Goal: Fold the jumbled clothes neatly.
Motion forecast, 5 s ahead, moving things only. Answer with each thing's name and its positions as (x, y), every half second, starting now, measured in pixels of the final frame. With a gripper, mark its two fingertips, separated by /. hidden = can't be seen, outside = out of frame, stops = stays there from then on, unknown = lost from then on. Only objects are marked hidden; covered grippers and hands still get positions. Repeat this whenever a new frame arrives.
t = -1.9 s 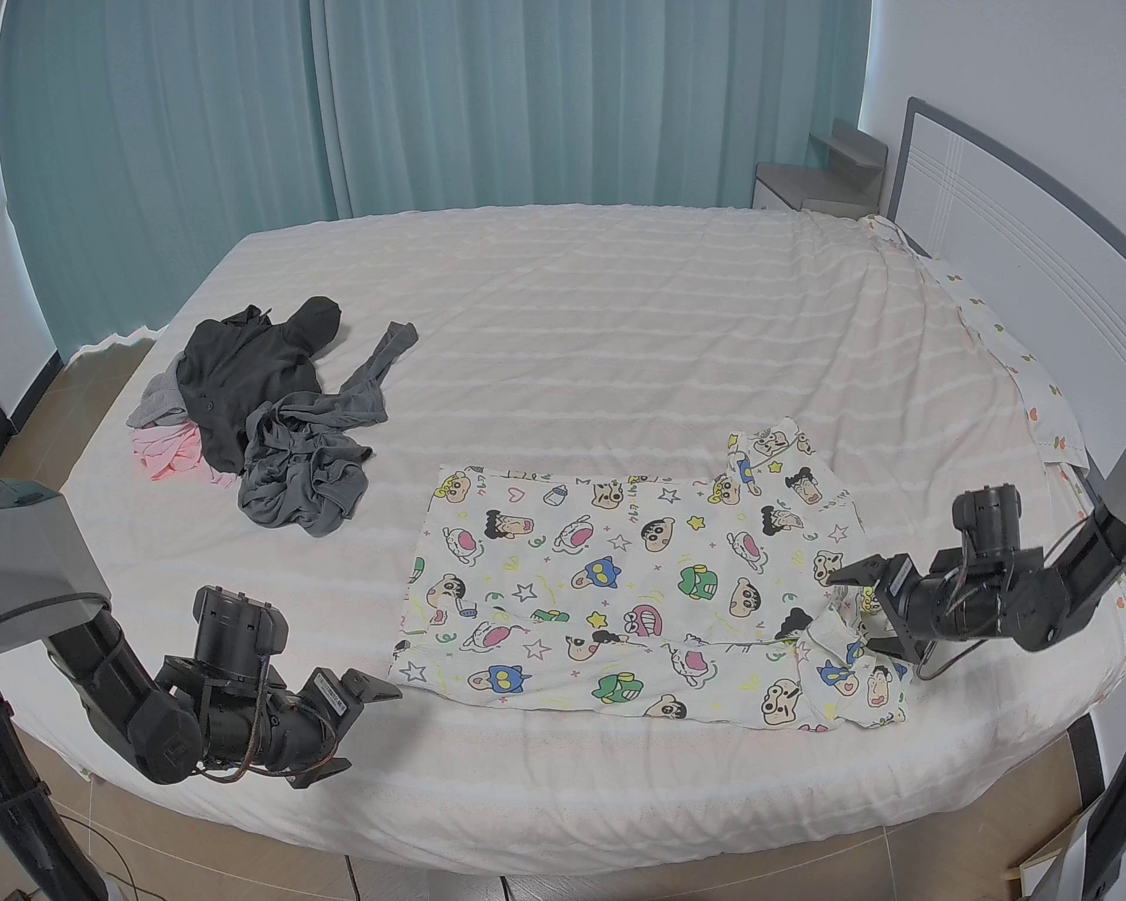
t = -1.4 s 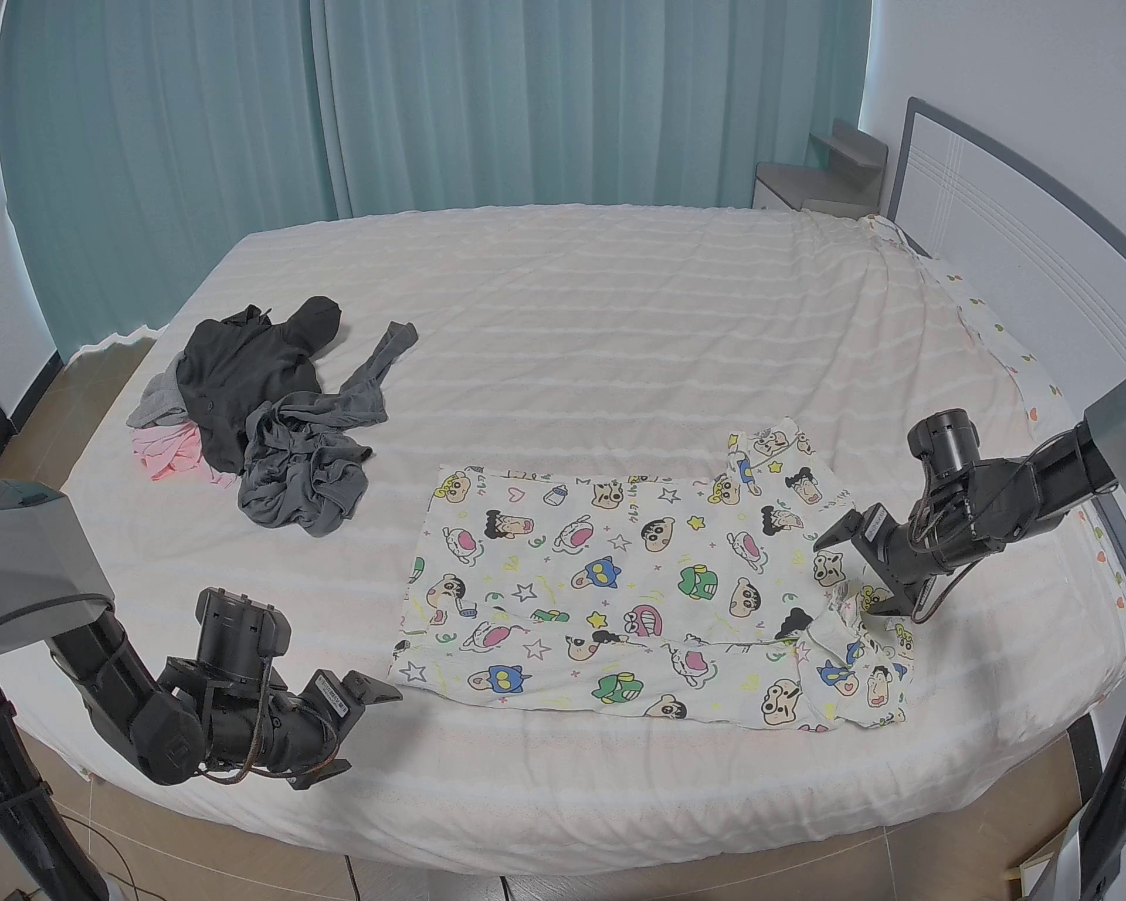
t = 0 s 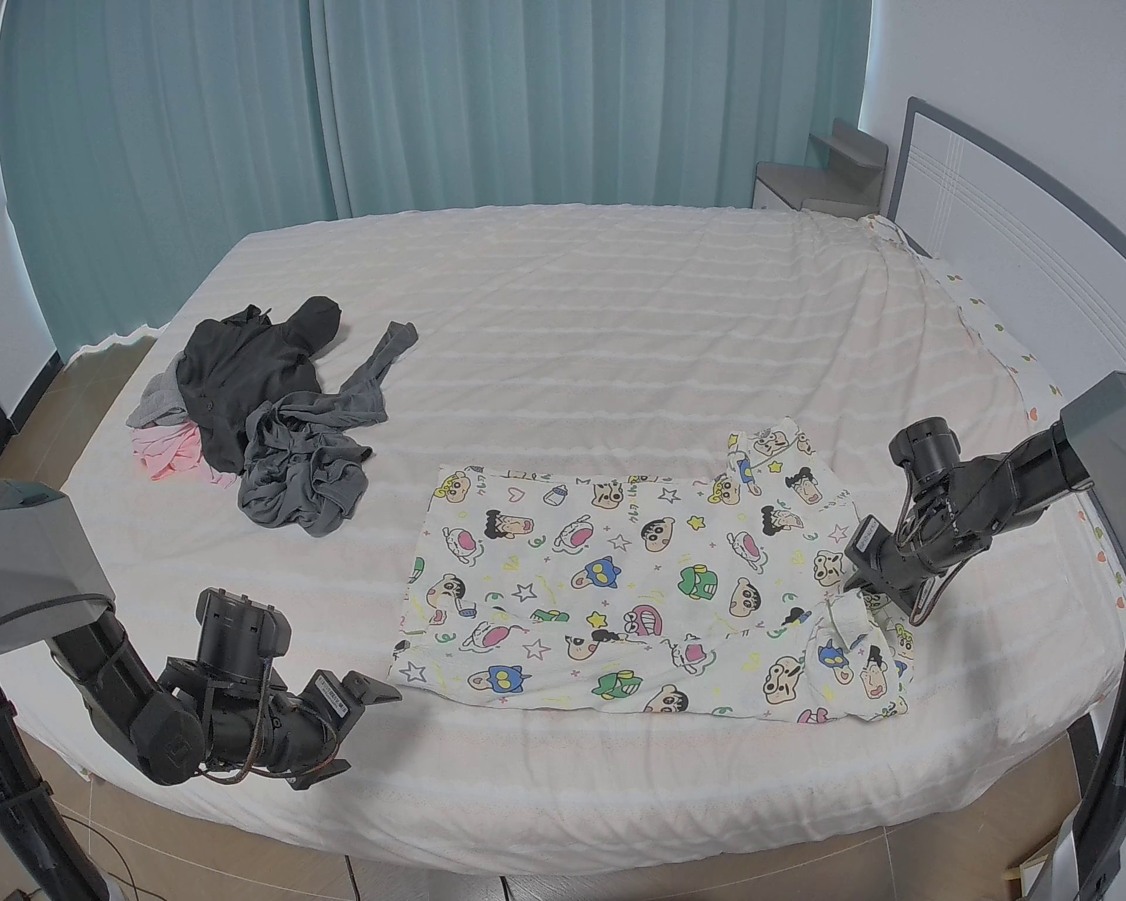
robot's right gripper: (845, 580)/(848, 582) (865, 592)/(868, 595) (831, 553)/(876, 599) (823, 570)/(883, 589) (800, 610)/(858, 592) (826, 608)/(829, 607) (811, 581)/(815, 581) (781, 581)/(795, 579) (740, 551)/(809, 556) (816, 554)/(876, 568) (840, 571)/(892, 589)

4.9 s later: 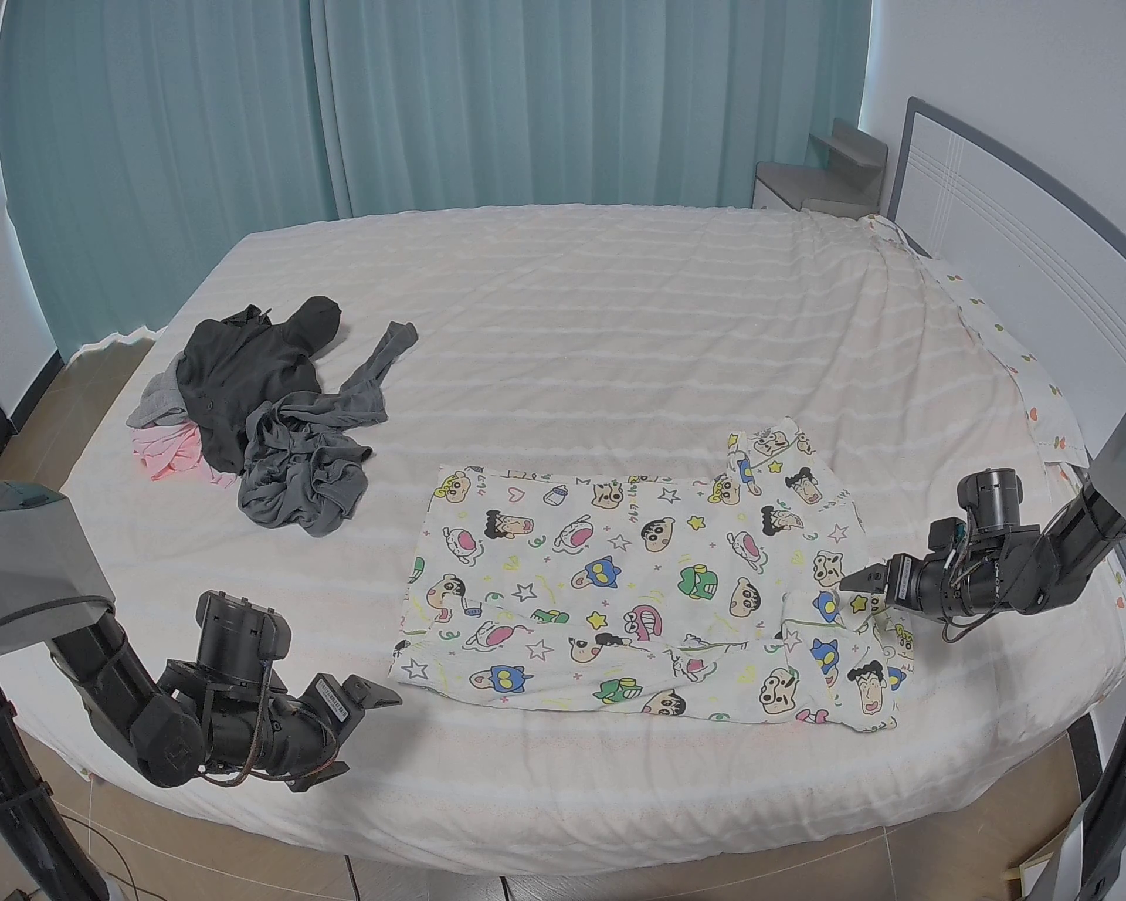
robot's right gripper: (841, 577)/(895, 596) (843, 581)/(867, 589) (862, 591)/(865, 592) (887, 562)/(889, 563) (875, 584)/(896, 596) (859, 578)/(904, 592) (846, 572)/(884, 573) (856, 549)/(895, 547) (823, 570)/(863, 565) (828, 589)/(867, 587) (823, 607)/(857, 606)

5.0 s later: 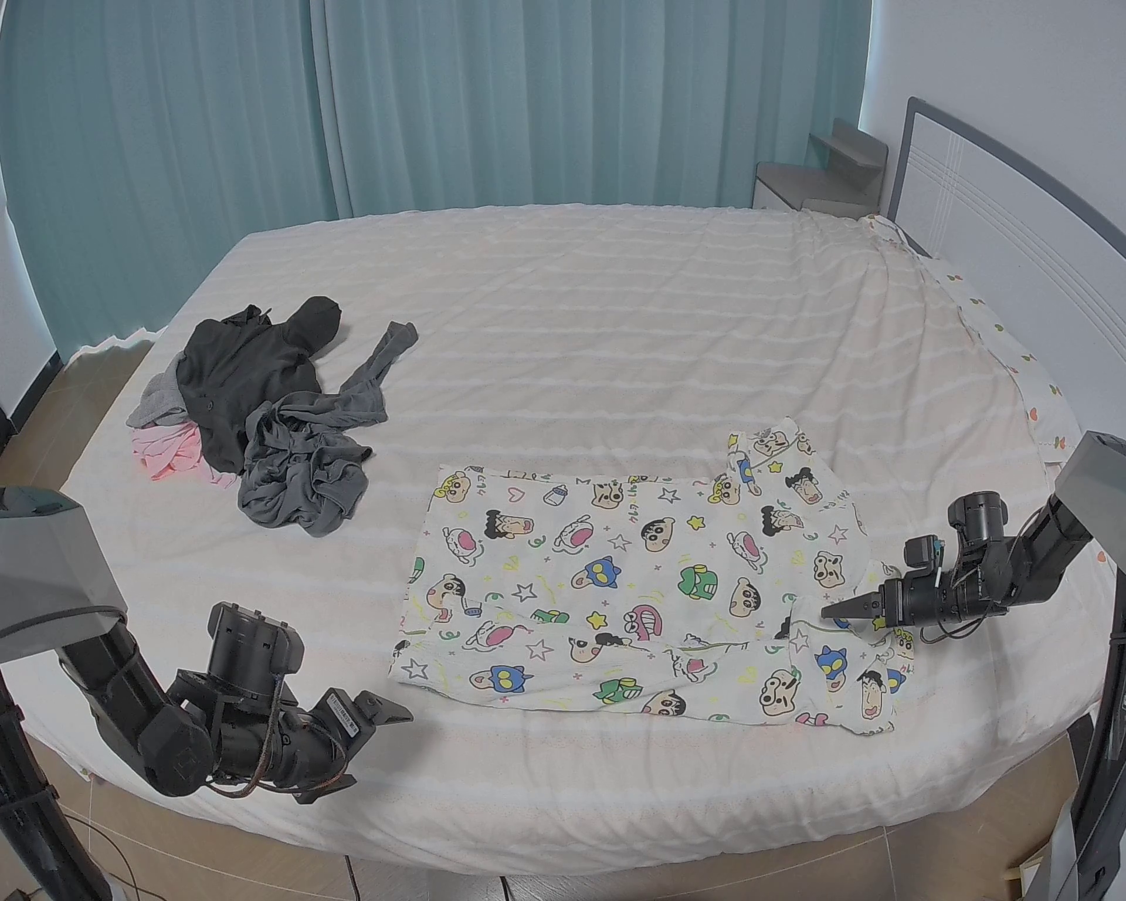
robot's right gripper: (823, 607)/(857, 606) (835, 615)/(841, 615) (841, 601)/(842, 600) (844, 577)/(845, 576) (836, 572)/(838, 571) (842, 602)/(844, 601) (838, 589)/(840, 587) (839, 613)/(841, 611) (830, 656)/(832, 654) (816, 699)/(818, 696) (801, 748)/(841, 705)

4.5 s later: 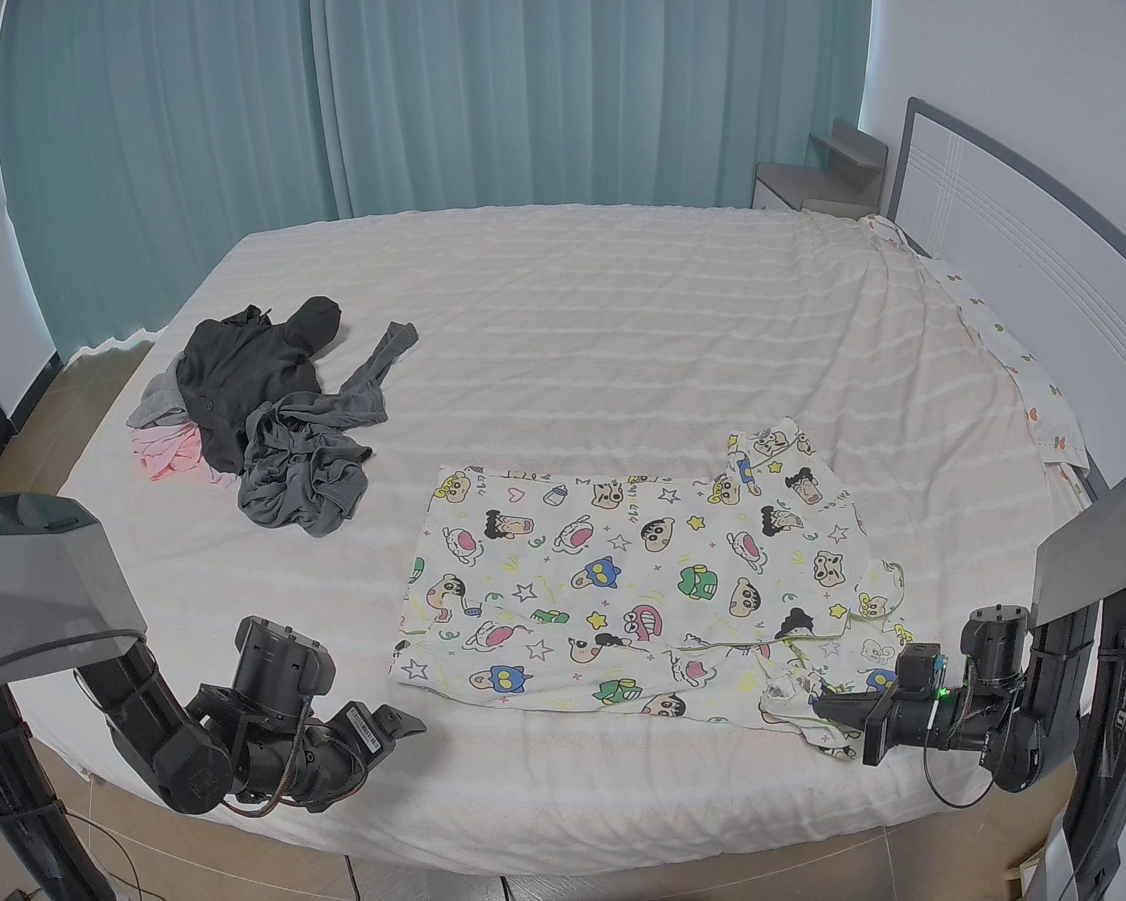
robot's right gripper: (816, 699)/(818, 696) (801, 748)/(841, 705) (830, 652)/(857, 650) (820, 683)/(850, 686) (841, 720)/(875, 738) (821, 733)/(857, 759) (806, 708)/(838, 743) (829, 708)/(831, 710) (854, 661)/(856, 664) (873, 624)/(874, 626) (882, 616)/(883, 619)

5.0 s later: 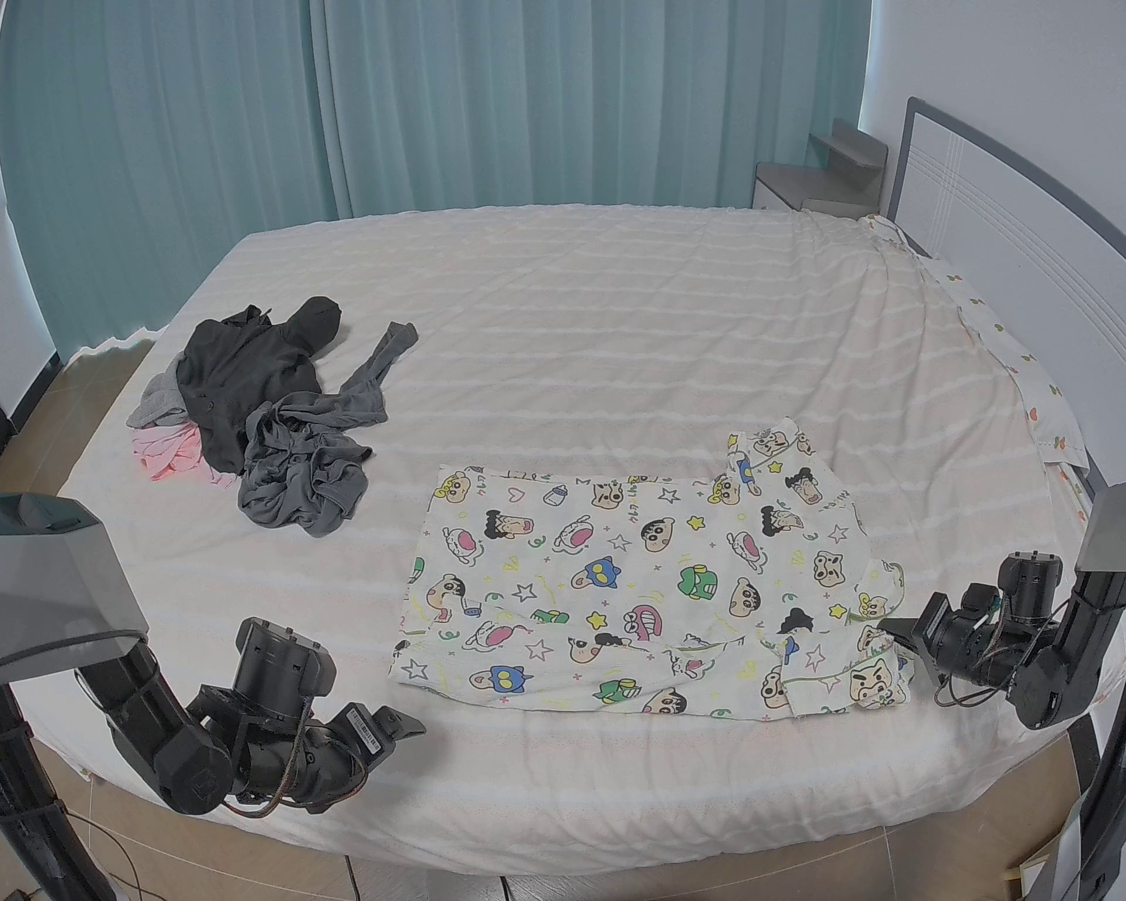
robot's left gripper: (359, 783)/(419, 728) (359, 783)/(419, 728) (359, 783)/(419, 728) (359, 783)/(419, 727) (359, 782)/(419, 726) (360, 781)/(419, 726) (359, 778)/(418, 722) (362, 766)/(419, 709) (364, 770)/(420, 714) (363, 765)/(418, 707) (361, 759)/(414, 700)
robot's right gripper: (882, 616)/(883, 619) (879, 596)/(898, 635) (898, 554)/(921, 605) (825, 620)/(859, 667) (848, 611)/(878, 661) (837, 599)/(866, 649) (755, 614)/(794, 657) (756, 612)/(795, 658) (838, 636)/(872, 685) (873, 598)/(898, 653) (915, 540)/(925, 605)

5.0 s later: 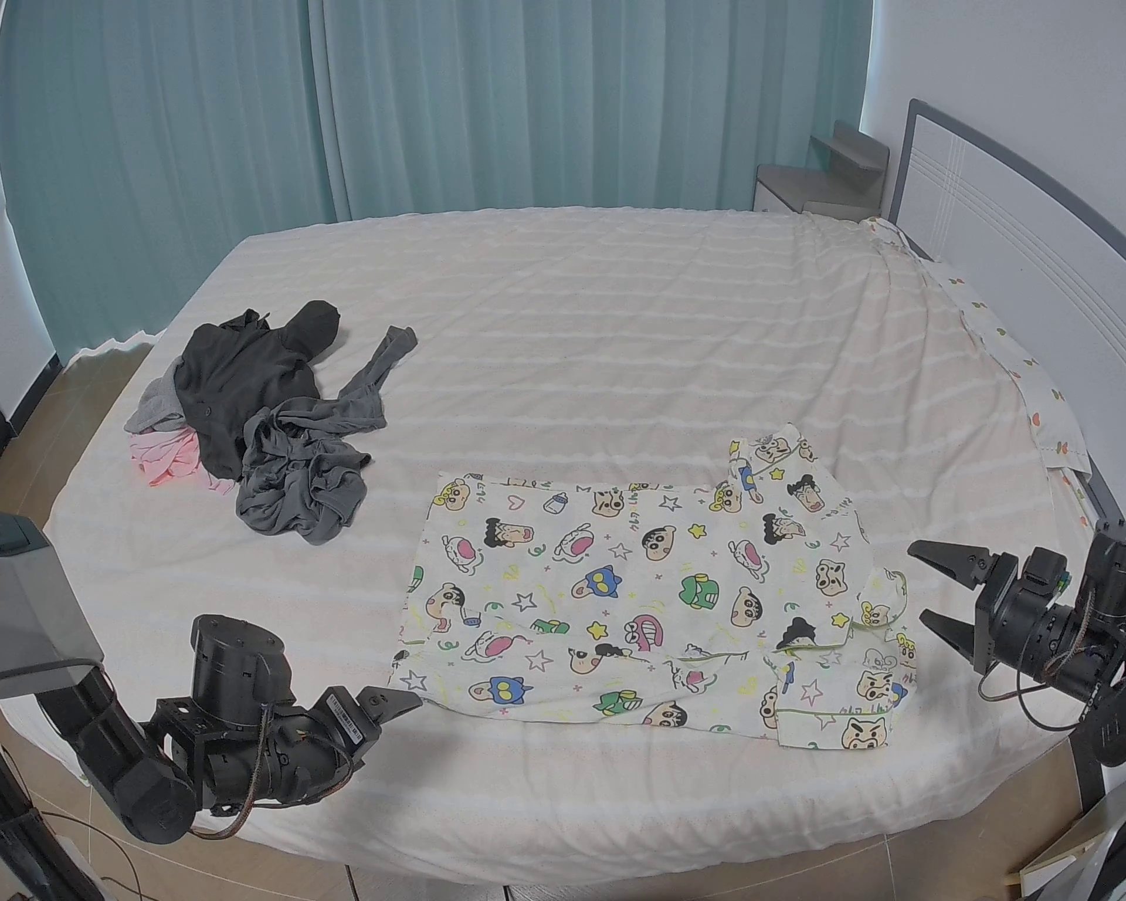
white cartoon-print pajama shirt: (656, 605) (662, 662) (661, 688) (640, 692) (619, 700) stops
robot's left gripper: (361, 759)/(414, 700) (361, 764)/(414, 706) (363, 761)/(416, 703) (362, 758)/(415, 700) (322, 677)/(389, 633) (295, 555)/(368, 548) (358, 579)/(423, 573) (384, 579)/(447, 572) (424, 583)/(428, 583) (415, 576)/(418, 576) (425, 572)/(428, 571)
robot's right gripper: (915, 540)/(925, 605) (932, 533)/(937, 599) (938, 534)/(943, 599) (935, 540)/(941, 604) (935, 542)/(942, 604) (932, 551)/(942, 608) (917, 577)/(930, 628) (910, 585)/(924, 636) (901, 569)/(927, 619) (855, 481)/(896, 527) (774, 532)/(827, 556)

